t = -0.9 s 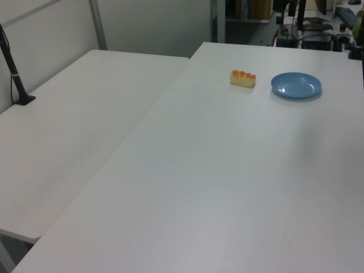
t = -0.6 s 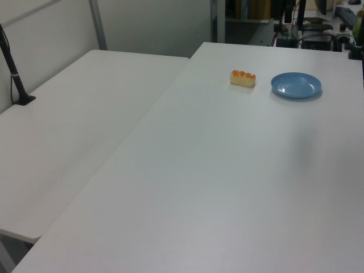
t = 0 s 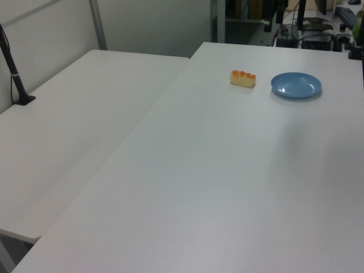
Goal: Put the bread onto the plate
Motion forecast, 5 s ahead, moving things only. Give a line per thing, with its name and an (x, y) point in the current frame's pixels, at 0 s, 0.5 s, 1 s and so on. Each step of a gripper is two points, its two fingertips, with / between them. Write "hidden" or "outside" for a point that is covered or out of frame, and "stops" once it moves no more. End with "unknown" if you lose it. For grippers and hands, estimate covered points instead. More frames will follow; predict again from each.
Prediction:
golden bread roll: (243, 78) (243, 78) (243, 79) (243, 79) (242, 79) (239, 72) (263, 62) (283, 81) (282, 83) stops
gripper: (279, 24)/(268, 32) (259, 38)/(246, 46) (252, 57)/(241, 67) (258, 68)/(248, 78) (252, 74)/(245, 81) (247, 73)/(245, 74) (269, 59)/(268, 61) (290, 77)/(290, 79) (296, 67)/(291, 78) (282, 36)/(272, 45) (277, 40)/(265, 51)

